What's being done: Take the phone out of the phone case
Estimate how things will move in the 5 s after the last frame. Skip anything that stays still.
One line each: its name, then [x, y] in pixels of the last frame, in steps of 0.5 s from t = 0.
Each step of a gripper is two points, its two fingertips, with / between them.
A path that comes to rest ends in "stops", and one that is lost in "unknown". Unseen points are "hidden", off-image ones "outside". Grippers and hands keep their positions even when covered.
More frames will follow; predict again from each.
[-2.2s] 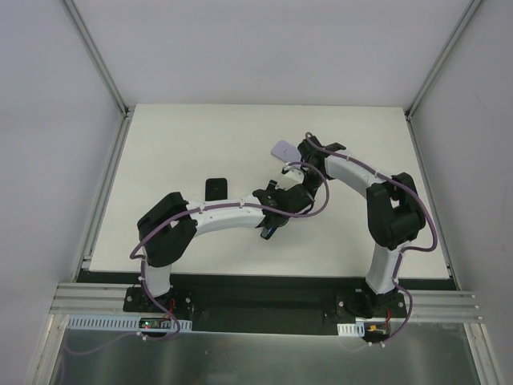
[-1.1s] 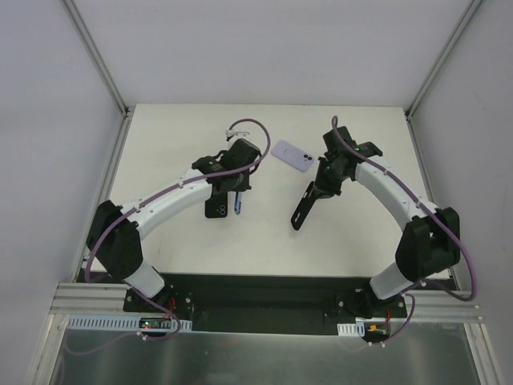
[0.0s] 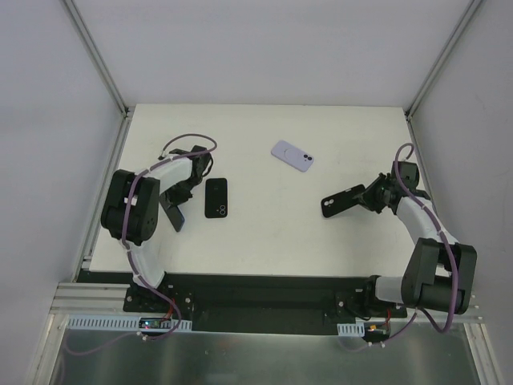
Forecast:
black phone case: [344, 201] [348, 202] [353, 205] stops
phone in black case with ring: [216, 197] [216, 197] [216, 197] [216, 197] [216, 197] [216, 197] [217, 198] [229, 205] [248, 215] [252, 215] [259, 209]
robot's left gripper: [165, 206]/[165, 206] [161, 205]/[161, 205] [157, 203]/[172, 200] [163, 189]/[188, 182] [200, 205]/[226, 203] [204, 205]/[229, 204] [208, 204]/[227, 203] [224, 210]/[242, 208] [241, 222]/[258, 219] [245, 222]/[262, 219] [244, 208]/[264, 204]
robot's right gripper: [355, 198]/[356, 199] [362, 200]/[363, 201] [363, 201]/[377, 216] [353, 188]/[373, 202] [343, 185]/[364, 196] [342, 185]/[363, 196] [342, 186]/[363, 196] [309, 189]/[327, 199] [273, 195]/[286, 207] [258, 206]/[260, 207] [265, 200]/[266, 200]

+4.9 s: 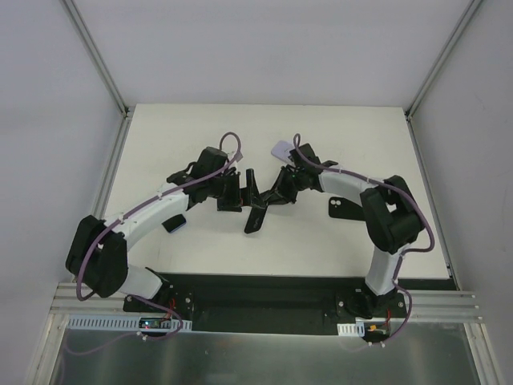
phone in black case with ring: [257, 212] [265, 193] [265, 176] [256, 183] [256, 184] [244, 185] [241, 197] [239, 196] [242, 195] [272, 181] [271, 173]
robot's left gripper: [244, 209]/[265, 206] [235, 201]/[250, 193] [252, 190]/[256, 184] [259, 173]/[259, 169] [259, 172]/[259, 171] [243, 176]/[244, 176] [239, 188]/[239, 187] [238, 188]/[239, 187] [235, 187]/[244, 179] [228, 181]/[245, 167] [251, 184]/[257, 174]
robot's right gripper: [264, 202]/[264, 202] [277, 175]/[277, 175] [274, 165]/[274, 166] [264, 172]/[264, 172] [262, 170]/[266, 174] [269, 194]/[289, 189] [243, 213]/[261, 198] [239, 206]/[245, 201] [246, 199]/[247, 198] [279, 185]/[281, 185] [282, 179]/[283, 180]

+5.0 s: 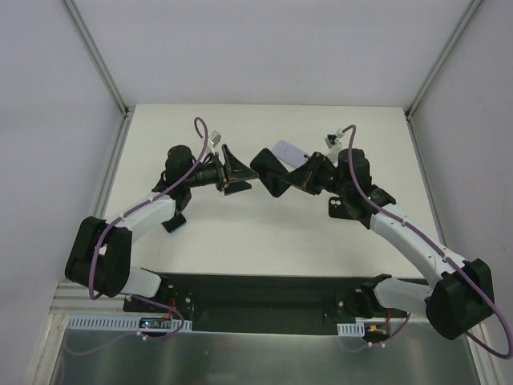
phone in black case with ring: [271, 172] [264, 169] [261, 168] [261, 176] [261, 183] [260, 184] [260, 183] [258, 181] stops
robot's left gripper: [252, 184]/[257, 174] [257, 174]/[256, 164] [257, 166]/[257, 165] [259, 176]/[259, 175] [259, 181]/[259, 181] [258, 181]/[258, 181] stops
robot's right gripper: [281, 178]/[282, 178] [276, 176]/[276, 177] [272, 176]/[273, 177] [287, 179]/[300, 182] [285, 196]/[299, 194] [277, 201]/[290, 198] [280, 195]/[293, 192] [279, 193]/[292, 190] [273, 193]/[284, 191] [269, 200]/[279, 198] [262, 204]/[268, 206]

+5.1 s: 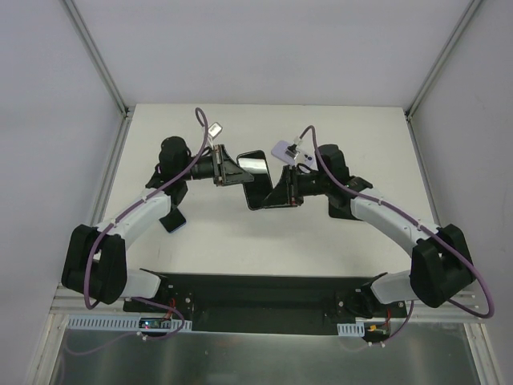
phone in black case with ring: [256, 180] [256, 173] [254, 171] [254, 171] [255, 174] [254, 177] [252, 177] [250, 176] [246, 173] [243, 170] [240, 171]
robot's left gripper: [254, 177]/[254, 177] [254, 169]/[254, 169] [258, 168]/[257, 166] [261, 170]/[261, 169] [262, 169]/[262, 169] [260, 174]/[261, 174] [259, 176]/[259, 175] [258, 174]/[258, 174] [253, 170]/[254, 169] [250, 165]/[250, 165] [247, 167]/[248, 166]
robot's right gripper: [262, 205]/[264, 206] [262, 200]/[262, 200] [257, 198]/[258, 198] [256, 197]/[260, 198] [280, 190]/[291, 189] [274, 195]/[286, 192] [268, 194]/[281, 191] [268, 191]/[280, 189] [264, 188]/[276, 187] [262, 183]/[273, 182] [260, 186]/[270, 185]

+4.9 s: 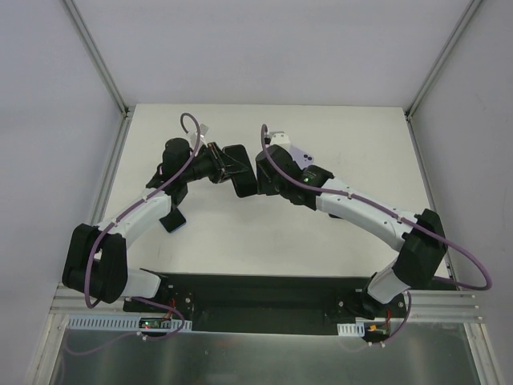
phone in black case with ring: [240, 171] [240, 172] [248, 176] [250, 180] [255, 190] [259, 198] stops
robot's left gripper: [248, 167]/[248, 166] [246, 169]/[246, 168] [254, 176]/[255, 175] [256, 180]/[256, 180] [255, 187]/[255, 187] [262, 202]/[262, 202] stops
robot's right gripper: [260, 186]/[270, 185] [259, 186]/[269, 185] [267, 178]/[280, 176] [269, 182]/[282, 179] [267, 188]/[279, 185] [285, 161]/[299, 158] [271, 169]/[283, 164] [269, 172]/[281, 167] [269, 171]/[280, 167] [268, 174]/[279, 170] [273, 176]/[285, 172]

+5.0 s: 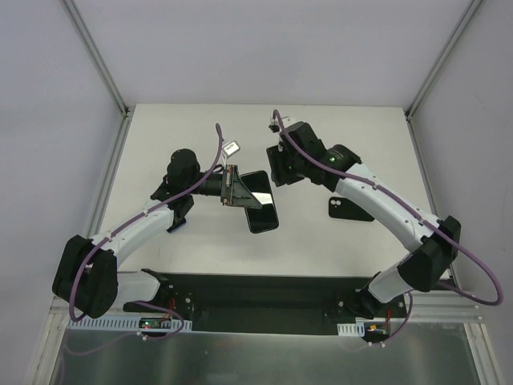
robot's right gripper: [273, 177]/[284, 173] [275, 167]/[287, 163] [269, 171]/[280, 167] [269, 172]/[280, 167] [269, 172]/[280, 167] [271, 170]/[283, 166] [271, 171]/[283, 166] stops

